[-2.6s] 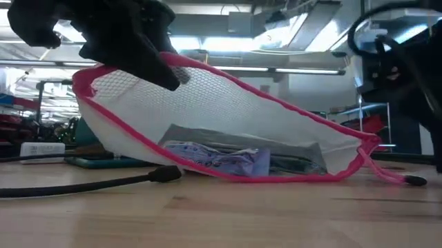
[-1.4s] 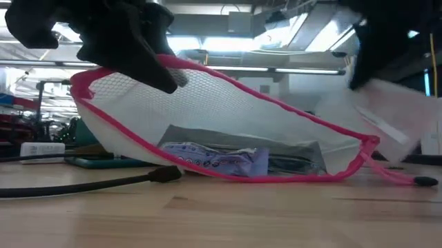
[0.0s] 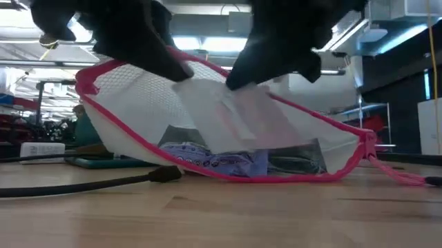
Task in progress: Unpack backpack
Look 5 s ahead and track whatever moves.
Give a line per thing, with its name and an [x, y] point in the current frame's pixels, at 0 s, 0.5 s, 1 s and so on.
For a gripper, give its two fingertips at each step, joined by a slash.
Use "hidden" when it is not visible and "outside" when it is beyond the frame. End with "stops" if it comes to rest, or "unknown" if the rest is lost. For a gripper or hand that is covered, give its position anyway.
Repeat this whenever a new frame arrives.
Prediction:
white mesh pouch with pink zipper: [211, 125] [218, 126] [224, 127] [226, 134] [222, 135] stops
flat white translucent packet: [240, 116] [245, 124] [250, 132] [242, 139] [238, 143] stops
purple wipes packet: [215, 159] [220, 159] [225, 160] stops
left gripper: [186, 79]/[193, 73] [185, 78]/[193, 72] [184, 77]/[194, 72] [179, 82]/[191, 76] [173, 82]/[187, 76] [171, 81]/[185, 75] [171, 81]/[185, 76] [171, 81]/[185, 76] [168, 81]/[184, 76] [168, 81]/[184, 76] [158, 93]/[178, 88]
right gripper: [230, 89]/[238, 85] [229, 95]/[238, 90] [228, 101]/[238, 95] [247, 99]/[258, 100] [304, 63]/[291, 48] outside outside outside outside outside outside

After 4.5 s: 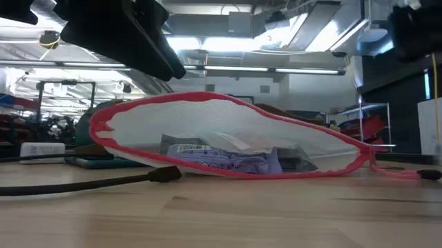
white mesh pouch with pink zipper: [222, 136] [224, 137] [230, 144] [234, 146] [238, 144] [240, 140] [236, 132] [231, 133] [222, 134] [216, 135] [218, 134]
box of playing cards: hidden [407, 108] [363, 103] [352, 99] [346, 93] [335, 85] [272, 123] [227, 127] [219, 127] [206, 136] [198, 143]
left gripper: [168, 81]/[184, 76] [158, 93]/[178, 88] [158, 137]/[178, 122] [167, 138]/[182, 125] [167, 141]/[174, 130] [171, 132]/[175, 125] [191, 95]/[195, 89] [194, 90]/[198, 84] [194, 90]/[198, 84] [193, 91]/[197, 84] [189, 93]/[193, 87]
right gripper: outside outside [336, 103]/[356, 96] [322, 99]/[344, 91] [314, 89]/[339, 84] [303, 77]/[330, 77] [252, 126]/[299, 117] [202, 125]/[247, 126] [196, 123]/[234, 122] [197, 121]/[231, 120] [237, 121]/[260, 122]

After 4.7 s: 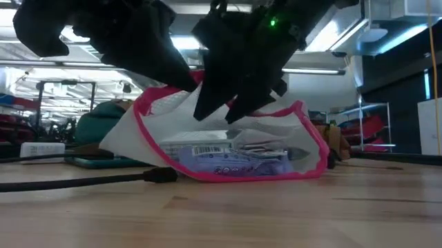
box of playing cards: [198, 143] [199, 143] [198, 143] [197, 144] [196, 144] [195, 144] [195, 144] [193, 144] [191, 144] [186, 145] [178, 146]
purple wipes packet: [234, 161] [235, 162] [235, 162] [237, 162] [238, 162] [238, 162] [238, 162] [237, 162] [235, 162] [230, 161] [223, 159]
left gripper: [193, 91]/[197, 85] [186, 94]/[191, 88] [182, 97]/[187, 90] [179, 99]/[184, 93] [177, 101]/[182, 95] [176, 102]/[182, 96] [175, 103]/[180, 97] [173, 105]/[179, 99] [170, 108]/[176, 102] [162, 113]/[167, 106] [150, 118]/[156, 112]
right gripper: [198, 120]/[229, 123] [263, 122]/[281, 122] [310, 126]/[322, 123] [346, 131]/[354, 127] [368, 131]/[375, 127] [369, 151]/[377, 147] [375, 174]/[383, 170] [370, 176]/[378, 173] [361, 177]/[368, 174] [365, 177]/[371, 174] [382, 177]/[387, 173]

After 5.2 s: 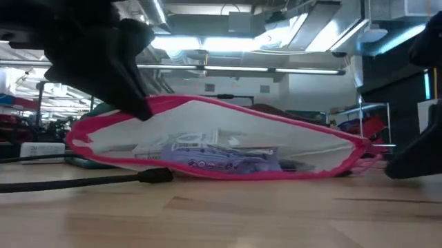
white mesh pouch with pink zipper: [213, 141] [204, 143] [193, 143] [196, 142] [199, 142] [203, 136] [204, 133] [199, 135] [195, 138] [191, 140] [188, 141]
flat white translucent packet: [231, 141] [224, 141] [218, 141] stops
box of playing cards: [175, 146] [166, 147] [160, 147] stops
purple wipes packet: [221, 158] [212, 159] [203, 158] stops
left gripper: [146, 120]/[152, 114] [130, 126]/[135, 120] [118, 129]/[124, 123] [120, 127]/[126, 121] [122, 126]/[128, 120] [142, 109]/[147, 103] [167, 100]/[172, 92] [201, 102]/[205, 91] [235, 104]/[238, 89] [270, 105]/[273, 90] [306, 105]/[310, 96]
right gripper: [389, 176]/[394, 172] [383, 172]/[388, 167] [372, 143]/[376, 136] [363, 139]/[366, 134] [354, 136]/[356, 131] [352, 144]/[355, 137] [349, 145]/[352, 139] [343, 139]/[345, 132] [337, 132]/[339, 125] [330, 125]/[332, 118] [323, 117]/[324, 111]

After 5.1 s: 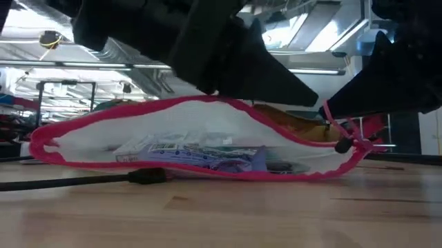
white mesh pouch with pink zipper: [188, 141] [185, 141] [184, 140] [184, 140] [184, 140] [184, 140] [181, 141] [183, 143] [182, 144] [179, 143] [178, 143]
box of playing cards: [160, 147] [160, 147] [160, 147] [160, 147] [160, 147] [160, 147] [159, 147] [155, 147] [151, 147] [148, 147] [147, 147]
purple wipes packet: [203, 158] [203, 158] [203, 158] [203, 158] [203, 158] [203, 158] [200, 158] [195, 157] [190, 157] stops
gray plastic packet: [229, 158] [229, 158] [229, 158] [229, 158] [229, 158] [229, 158] [228, 160] hidden hidden [218, 161] [217, 161]
left gripper: [313, 105]/[318, 97] [317, 143]/[329, 127] [329, 124]/[334, 115] [329, 121]/[334, 113] [329, 121]/[334, 112] [326, 124]/[330, 116] [314, 148]/[318, 141] [299, 164]/[305, 155] [282, 165]/[288, 156] [267, 154]/[273, 146] [262, 159]/[269, 150]
right gripper: [321, 116]/[323, 110] [309, 96]/[309, 88] [300, 90]/[300, 83] [299, 87]/[299, 80] [299, 87]/[298, 79] [299, 90]/[297, 81] [299, 96]/[298, 89] [317, 124]/[313, 113] [344, 155]/[333, 136] [371, 175]/[349, 149] [374, 173]/[350, 147]

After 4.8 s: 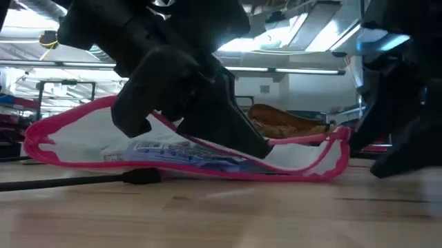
white mesh pouch with pink zipper: [178, 143] [178, 143] [178, 143] [175, 144] [174, 144] [173, 144] [173, 144] [172, 144] [170, 144] [169, 145] [173, 151]
box of playing cards: [147, 147] [147, 147] [146, 147] [144, 148] [141, 148] [141, 148] [141, 148] [139, 148] [136, 148] [132, 149] hidden
purple wipes packet: [188, 158] [187, 158] [187, 158] [182, 158] [178, 157] [178, 156] [178, 156] [175, 156] [170, 156] [165, 155] [153, 161]
left gripper: [264, 158]/[270, 149] [260, 161]/[267, 152] [257, 163]/[264, 154] [251, 168]/[258, 159] [249, 172]/[256, 163] [248, 173]/[255, 164] [248, 174]/[255, 165] [243, 172]/[249, 163] [229, 169]/[236, 161] [215, 165]/[222, 158] [170, 178]/[178, 170]
right gripper: [374, 173]/[350, 147] outside outside outside [359, 93]/[325, 66] [356, 117]/[327, 93] [346, 140]/[325, 117] [335, 150]/[321, 124] [335, 152]/[328, 128] [334, 153]/[336, 133] [341, 164]/[345, 137]

